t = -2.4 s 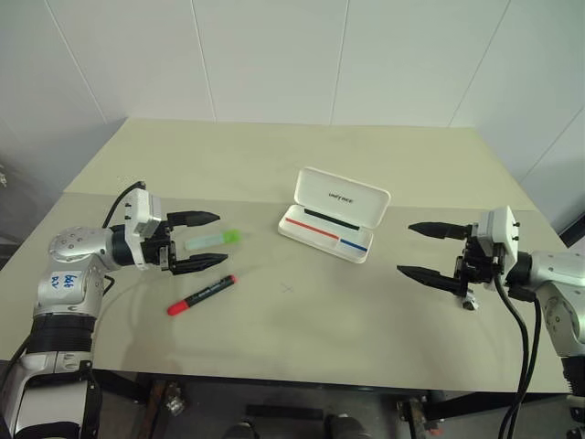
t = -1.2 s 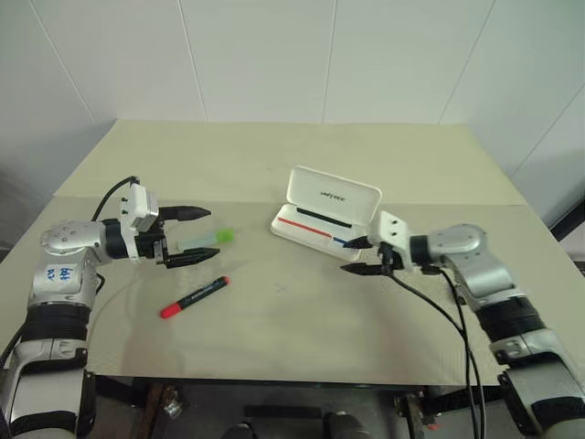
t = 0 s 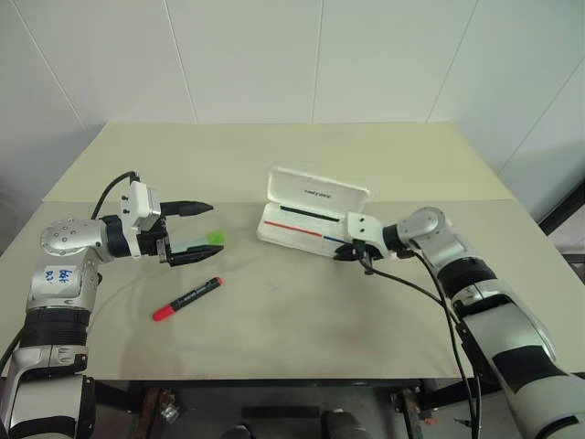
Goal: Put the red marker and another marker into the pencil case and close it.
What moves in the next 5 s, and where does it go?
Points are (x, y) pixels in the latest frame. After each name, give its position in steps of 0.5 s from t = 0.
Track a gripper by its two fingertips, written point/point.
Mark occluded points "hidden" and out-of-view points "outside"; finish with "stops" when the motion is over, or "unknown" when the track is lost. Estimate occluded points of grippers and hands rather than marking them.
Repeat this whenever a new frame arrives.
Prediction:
white pencil case: (313, 212) (313, 225) (327, 247) (325, 258) (319, 266) (316, 264) (313, 263) (313, 262) (313, 262) (315, 262) (318, 262)
left gripper: (214, 208)/(224, 247) (213, 209)/(223, 248) (212, 217)/(222, 256) (215, 218)/(224, 256) (216, 220)/(225, 258) (216, 220)/(225, 258) (216, 220)/(226, 259) (208, 229)/(219, 268) (181, 245)/(192, 282) (176, 278)/(189, 312) (184, 290)/(196, 314)
right gripper: (335, 251)/(333, 258) (342, 264)/(340, 272) (360, 289)/(359, 297) (358, 302)/(357, 310) (355, 306)/(355, 317) (348, 299)/(351, 320) (341, 291)/(347, 323) (352, 261)/(356, 304) (379, 254)/(379, 301) (376, 251)/(380, 304) (369, 254)/(373, 307)

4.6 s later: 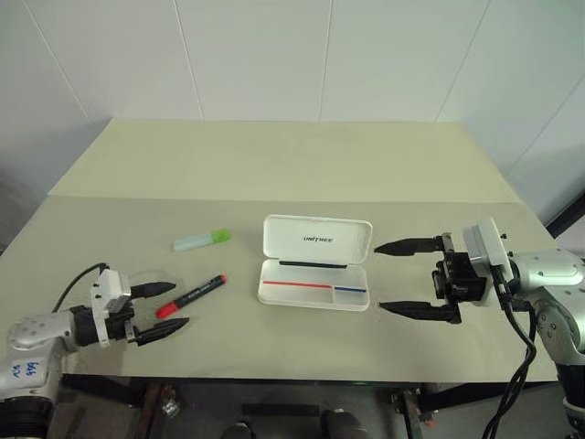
black marker with red cap: (191, 296) (195, 294) (202, 287) (233, 267) (288, 253) (308, 264) (314, 271) stops
pale highlighter with green cap: (202, 241) (206, 240) (206, 240) (209, 239) (210, 237) stops
left gripper: (176, 285)/(190, 319) (186, 291)/(197, 313) (195, 286)/(201, 298) (224, 265)/(227, 276) (279, 249)/(281, 261) (301, 257)/(303, 269) (312, 255)/(313, 278) (291, 249)/(292, 287) (227, 241)/(235, 278) (186, 220)/(202, 250) (195, 223)/(210, 248)
right gripper: (374, 251)/(378, 305) (367, 254)/(371, 308) (369, 256)/(372, 309) (376, 261)/(377, 311) (390, 265)/(385, 314) (392, 264)/(383, 314) (391, 260)/(381, 309) (394, 255)/(383, 302) (406, 248)/(393, 292) (418, 252)/(405, 294) (419, 254)/(405, 300)

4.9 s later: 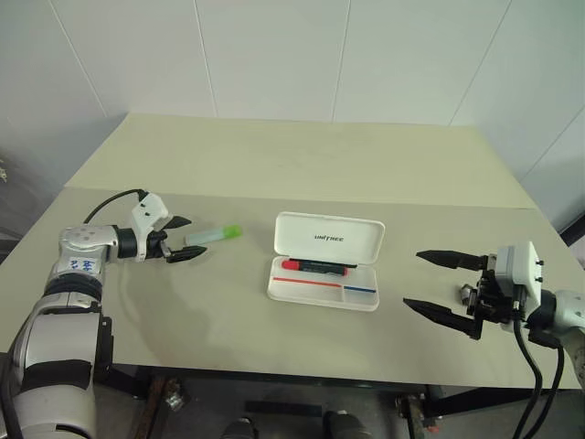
pale highlighter with green cap: (213, 236) (214, 236) (216, 238) (218, 241) (230, 253) (245, 268) (266, 279) (283, 284) (301, 288) (312, 291) (311, 290)
left gripper: (192, 222)/(207, 248) (205, 227)/(222, 249) (211, 231)/(226, 248) (213, 237)/(224, 247) (226, 248)/(234, 260) (241, 261)/(246, 276) (263, 271)/(266, 289) (282, 275)/(283, 292) (301, 279)/(300, 296) (313, 272)/(309, 299) (287, 253)/(284, 286)
right gripper: (416, 254)/(403, 299) (430, 255)/(413, 304) (438, 253)/(419, 304) (440, 247)/(421, 301) (429, 248)/(412, 300) (414, 251)/(400, 300) (405, 256)/(392, 302) (407, 259)/(392, 305) (410, 263)/(391, 308) (418, 264)/(395, 306) (444, 266)/(419, 299)

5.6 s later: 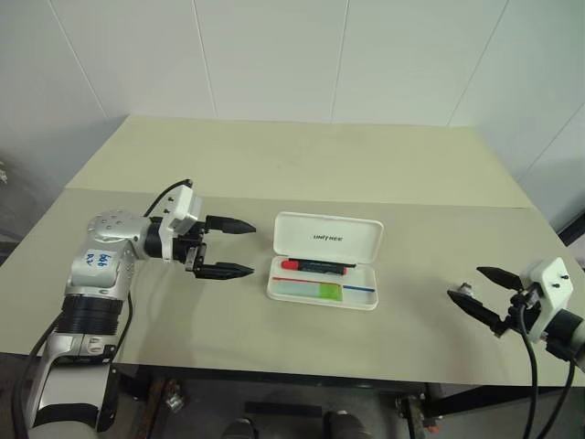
small grey and black eraser: (466, 294) (466, 294) (464, 293) (440, 290) (401, 288) (363, 285) (361, 287) (357, 296) stops
left gripper: (257, 230)/(254, 271) (245, 230)/(246, 270) (243, 224)/(245, 265) (243, 226)/(245, 266) (244, 230)/(246, 271) (244, 234)/(247, 275) (245, 240)/(247, 282) (249, 238)/(250, 280) (232, 227)/(239, 263) (239, 225)/(243, 251) (254, 222)/(256, 237)
right gripper: (476, 268)/(447, 291) (477, 274)/(441, 285) (474, 289)/(440, 290) (445, 289)/(426, 291) (404, 284)/(393, 291) (363, 280)/(359, 292) (361, 282)/(356, 294) (349, 264)/(351, 303) (378, 242)/(374, 287) (384, 245)/(376, 288) (386, 241)/(377, 283)

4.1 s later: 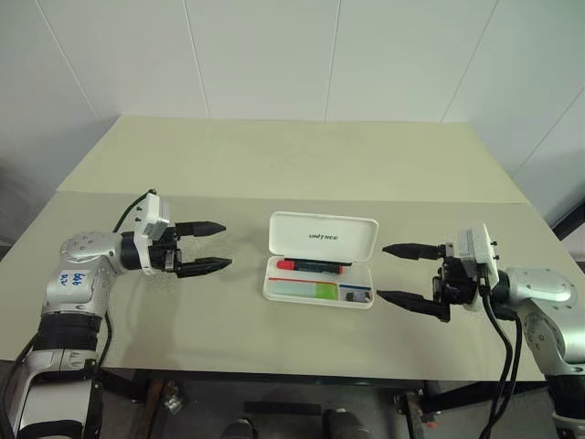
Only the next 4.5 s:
white pencil case: (321, 261) (321, 261) (321, 261) (322, 262) (323, 269) (323, 282) stops
left gripper: (227, 228)/(232, 262) (242, 224)/(246, 248) (257, 221)/(259, 234) (270, 219)/(270, 224) (277, 229)/(274, 234) (297, 261)/(296, 264) (309, 282)/(308, 286) (304, 263)/(304, 270) (249, 242)/(256, 268) (223, 233)/(233, 266)
right gripper: (382, 249)/(376, 292) (384, 245)/(376, 287) (387, 240)/(377, 282) (388, 237)/(377, 278) (391, 239)/(379, 281) (402, 244)/(389, 285) (405, 248)/(389, 289) (403, 245)/(386, 285) (405, 235)/(389, 274) (409, 230)/(394, 269)

